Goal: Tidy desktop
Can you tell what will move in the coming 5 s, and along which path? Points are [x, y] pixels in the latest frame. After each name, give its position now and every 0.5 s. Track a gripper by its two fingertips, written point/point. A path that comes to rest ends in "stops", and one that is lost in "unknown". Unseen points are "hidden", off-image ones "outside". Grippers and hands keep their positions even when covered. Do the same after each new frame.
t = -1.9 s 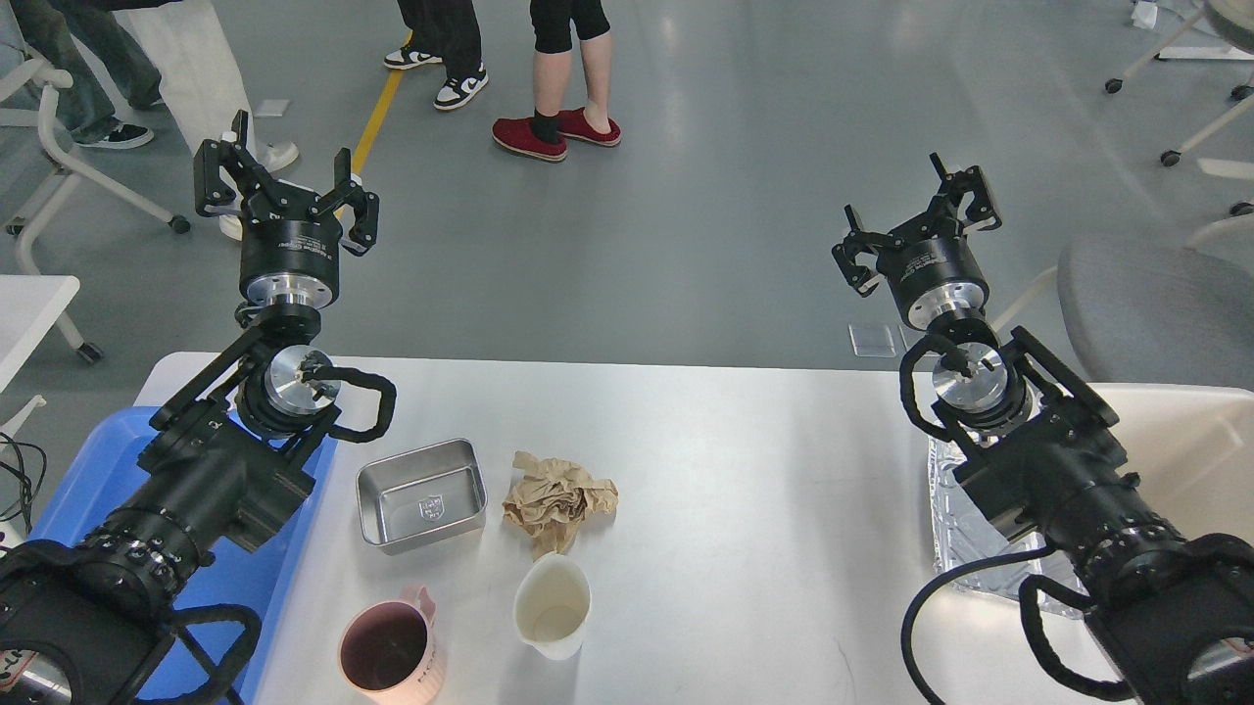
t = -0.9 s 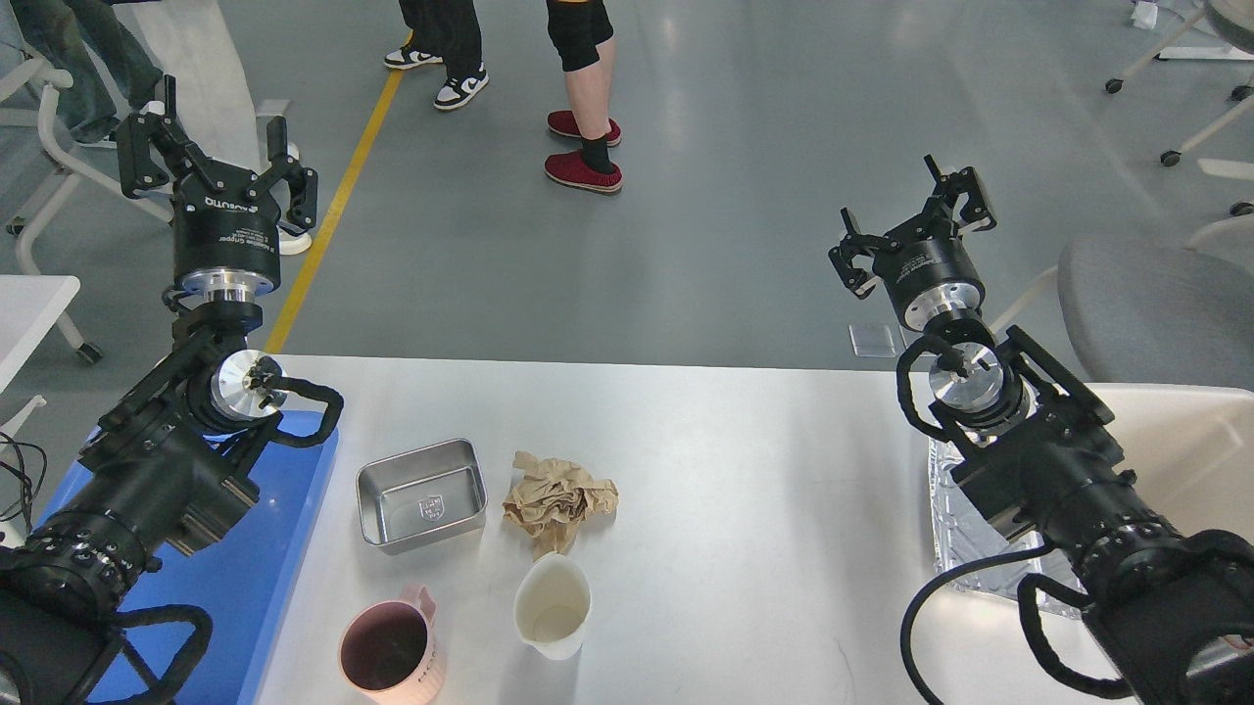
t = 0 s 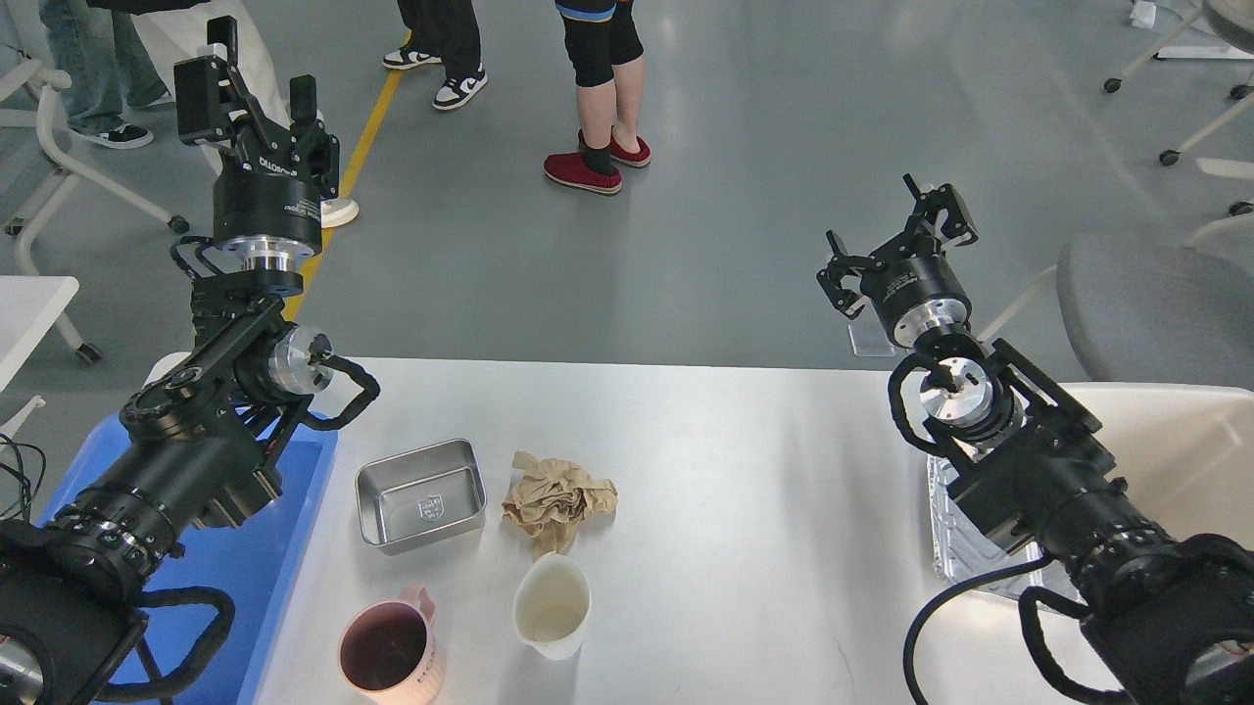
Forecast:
robot's left gripper: [219, 18]/[291, 74] [423, 42]/[436, 102] [490, 195]/[454, 225] [404, 281]/[364, 300] [214, 360]/[166, 374] [131, 408]/[73, 420] [75, 405]/[14, 423] [127, 453]/[63, 459] [264, 586]/[206, 570] [312, 604]/[255, 585] [371, 634]/[319, 612]
robot's right gripper: [902, 172]/[832, 224] [901, 168]/[832, 219] [897, 172]/[828, 223] [876, 184]/[808, 235] [851, 189]/[784, 240] [843, 191]/[778, 244] [813, 191]/[750, 244] [810, 192]/[748, 246] [815, 197]/[753, 251] stops

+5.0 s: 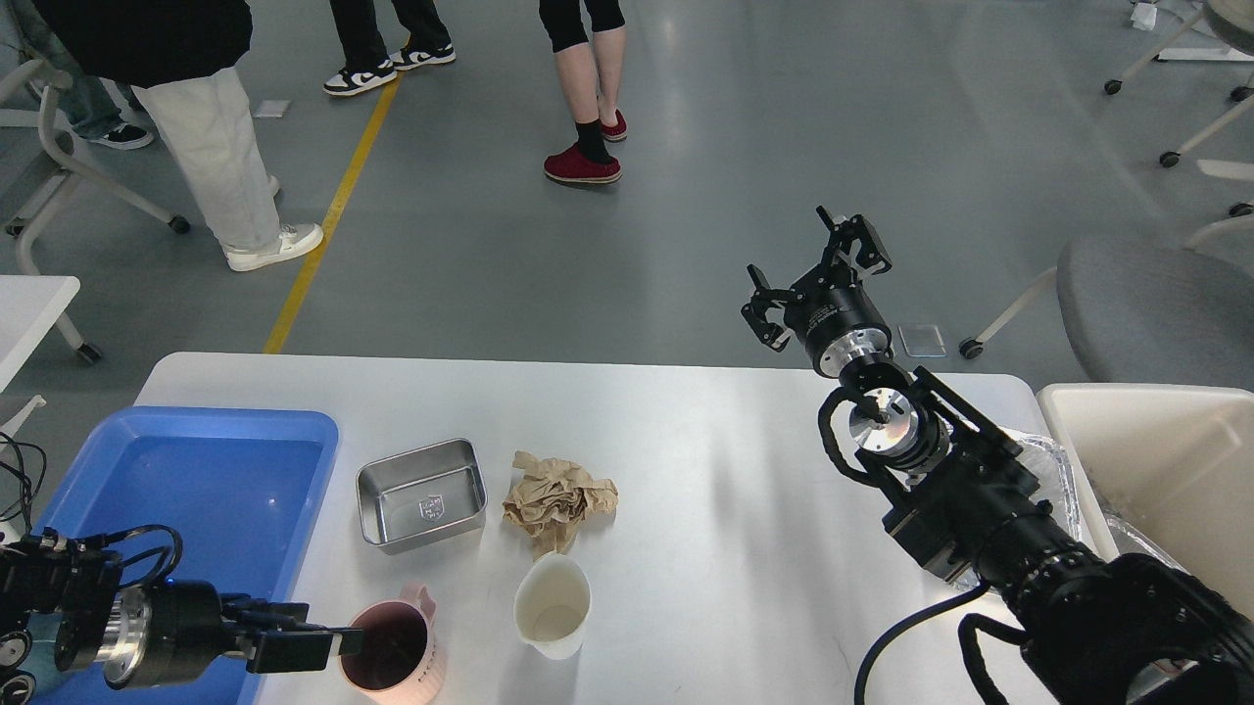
pink HOME mug: [392, 650] [396, 651] [393, 658] [391, 665] [398, 667] [401, 675] [355, 667] [285, 604] [200, 433] [144, 407] [118, 468]
robot's left gripper: [367, 632]/[314, 610] [416, 640]/[370, 620] [391, 633]/[357, 618] [380, 631]/[366, 625] [369, 634]/[369, 634] [364, 649]/[364, 649] [327, 651]/[327, 651] [226, 554]/[226, 554] [134, 370]/[134, 370] [74, 350]/[74, 350] [20, 455]/[20, 455]
robot's right gripper: [814, 205]/[752, 258] [821, 200]/[759, 254] [822, 196]/[759, 250] [832, 189]/[769, 244] [844, 187]/[780, 241] [847, 184]/[783, 238] [846, 185]/[782, 239] [842, 185]/[778, 239] [839, 180]/[775, 235] [829, 176]/[765, 231] [826, 179]/[762, 234]

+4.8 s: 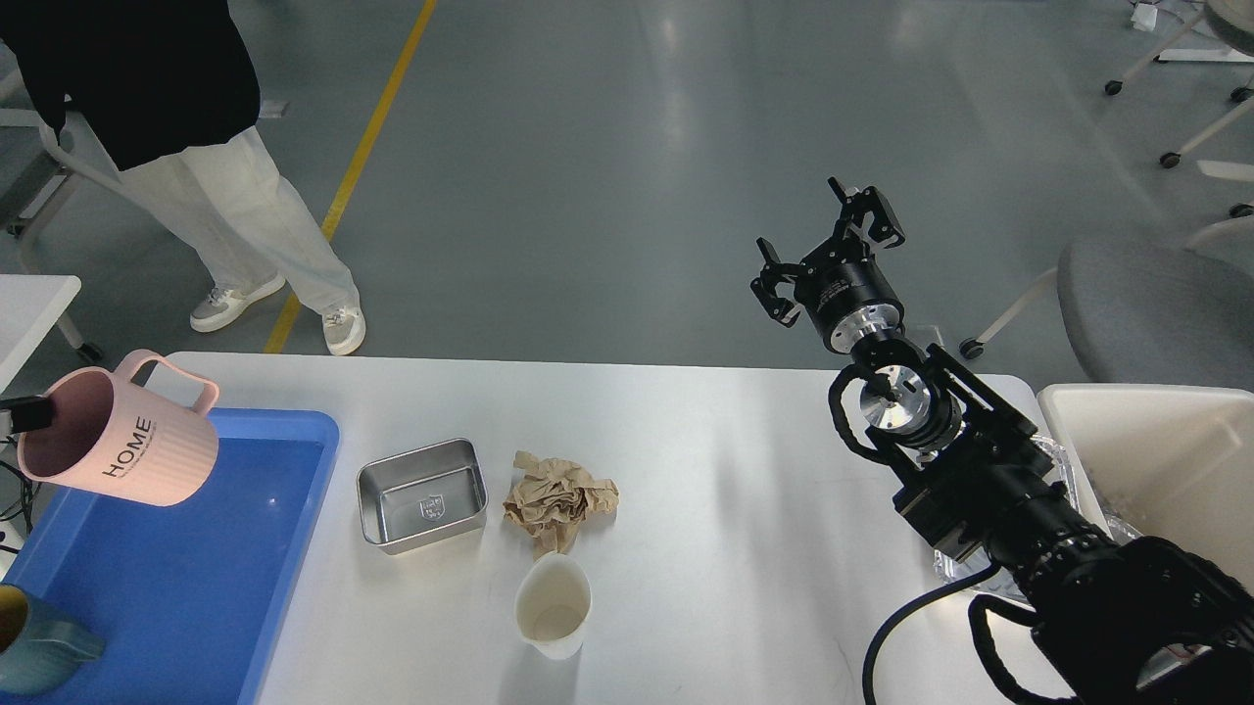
pink HOME mug: [122, 435] [115, 509] [108, 584] [117, 627] [133, 637] [141, 656] stops
robot's left gripper: [50, 404]/[50, 404] [23, 514]/[23, 514] [36, 587]/[36, 587] [68, 594]/[68, 594] [88, 615]/[88, 615] [96, 622]/[79, 618] [126, 593]/[61, 585] [56, 460]/outside [44, 425]/outside outside outside
robot's right gripper: [826, 176]/[762, 231] [828, 181]/[764, 235] [833, 190]/[769, 244] [841, 193]/[777, 247] [850, 190]/[787, 244] [851, 189]/[788, 243] [851, 189]/[787, 243] [850, 179]/[786, 234] [847, 186]/[783, 240] [838, 192]/[775, 246] [837, 192]/[774, 246]

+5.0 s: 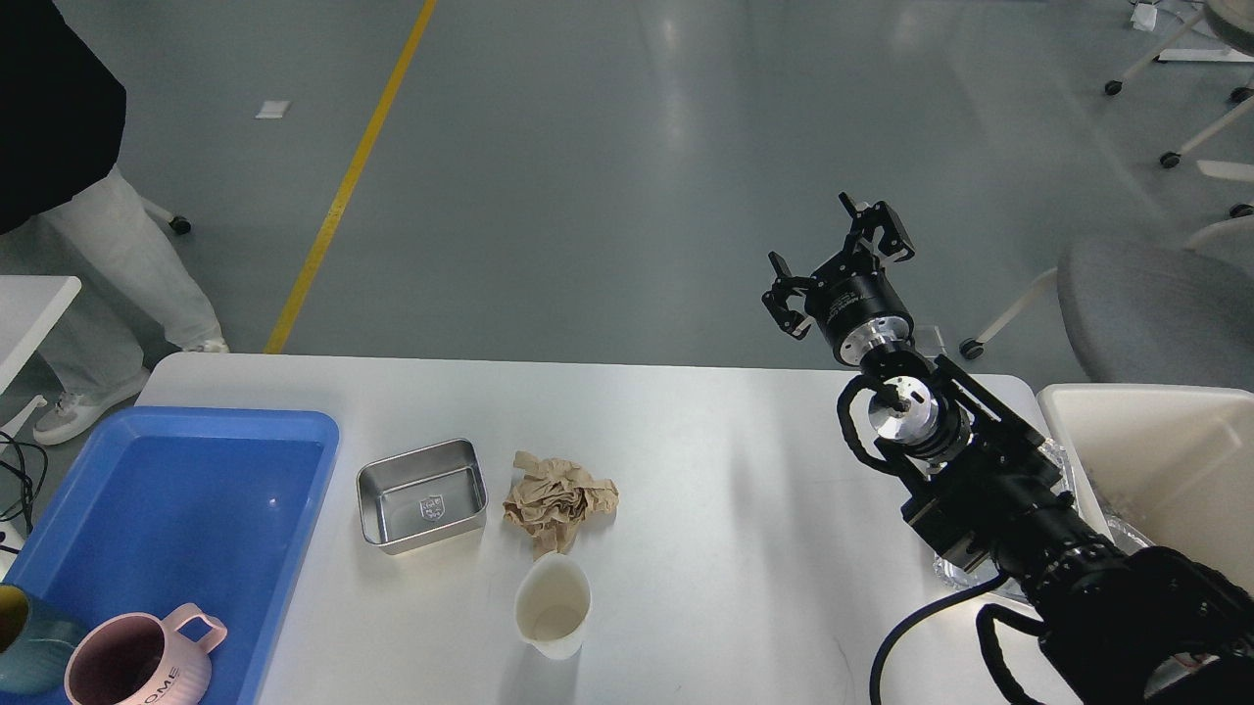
rectangular steel tin: [421, 495] [421, 495] [421, 495] [421, 495] [421, 495] [421, 495] [421, 495] [422, 499] [413, 502] [344, 468] [217, 415]
robot's left gripper: outside outside [86, 283]/[10, 282] [225, 373]/[156, 357] [304, 445]/[242, 438] [375, 504]/[331, 510] [385, 505]/[352, 511] [380, 509]/[370, 512] [374, 518]/[374, 518] [306, 483]/[306, 483] [139, 414]/[139, 414]
robot's right gripper: [837, 192]/[774, 246] [839, 189]/[776, 243] [846, 190]/[782, 244] [846, 191]/[783, 245] [852, 195]/[789, 249] [856, 199]/[793, 253] stops

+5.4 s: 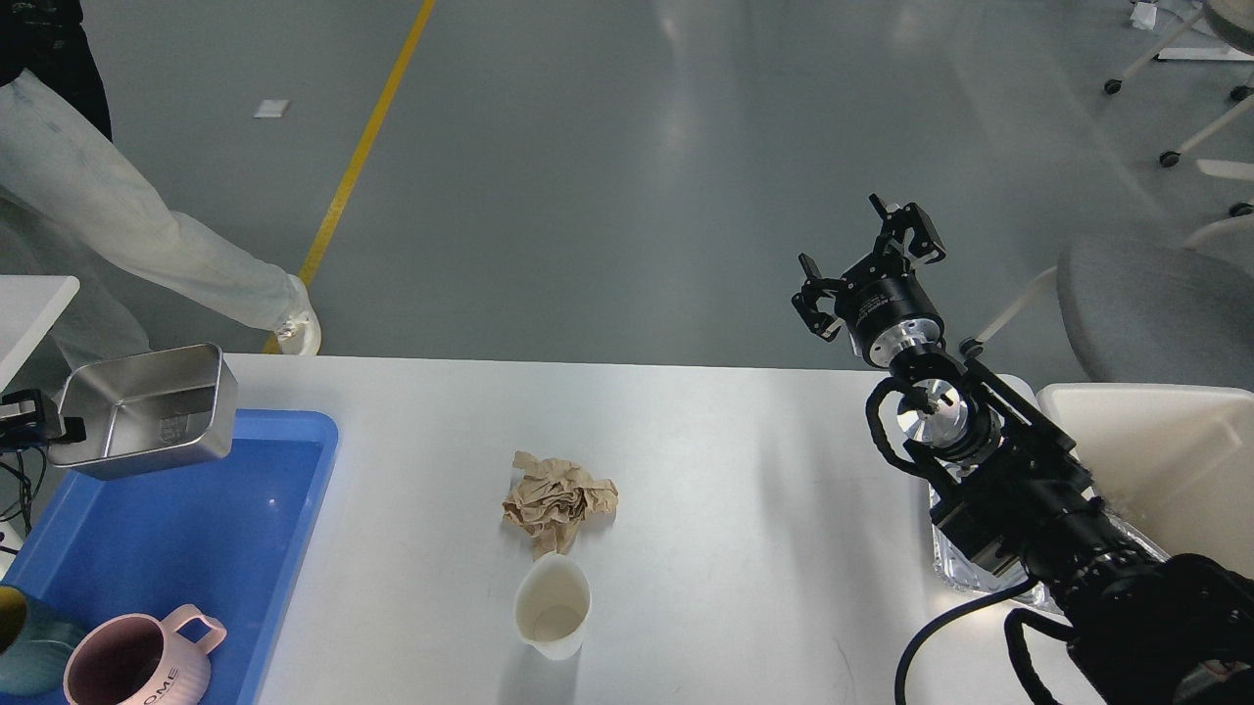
rectangular steel tin: [149, 409] [118, 464] [158, 474] [189, 506] stops
robot's left gripper: [80, 422]/[80, 422] [51, 486]/[51, 486] [97, 501]/[97, 501] [129, 534]/[125, 536] [152, 510]/[103, 537] [147, 418]/[83, 461] [103, 36]/[78, 105] outside/[115, 39] [102, 5]/[182, 85] [182, 60]/[261, 128] [271, 132]/[339, 192]
robot's right gripper: [867, 193]/[804, 247] [868, 202]/[805, 255] [873, 202]/[810, 256] [876, 201]/[813, 255] [876, 201]/[813, 254] [875, 198]/[812, 252] [879, 195]/[816, 249] [948, 179]/[882, 235] [1009, 178]/[941, 235] [1062, 181]/[990, 237] [1111, 190]/[1034, 244]

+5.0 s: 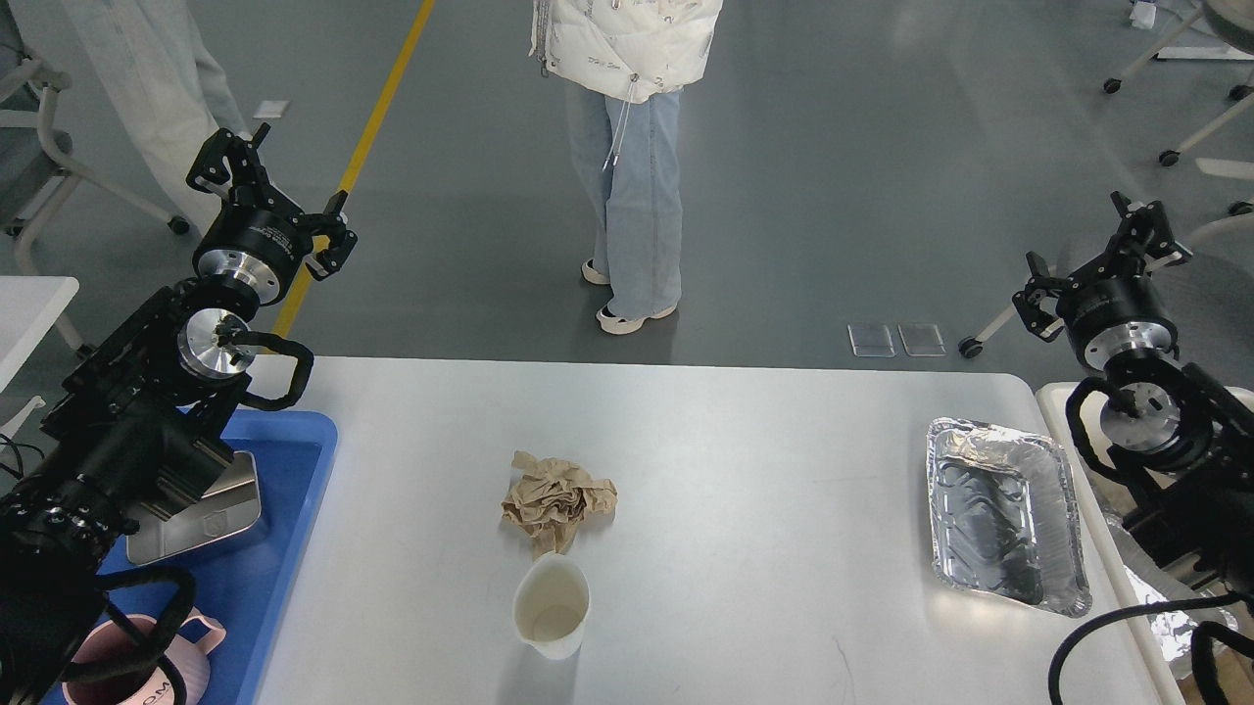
aluminium foil tray: [1007, 517] [1007, 517] [1007, 517] [1007, 517] [1007, 517] [1007, 517] [1007, 517] [1007, 517] [1007, 513] [1003, 501] [982, 480]
robot's right gripper: [1112, 191]/[1035, 246] [1079, 209]/[1017, 273] [1112, 259]/[1092, 337] [1168, 368]/[1200, 440] [1199, 353]/[1207, 444] [1151, 475]/[1137, 566] [1090, 526]/[1071, 611] [1023, 548]/[1008, 628] [991, 551]/[989, 581] [992, 572]/[992, 581] [985, 559]/[985, 559]

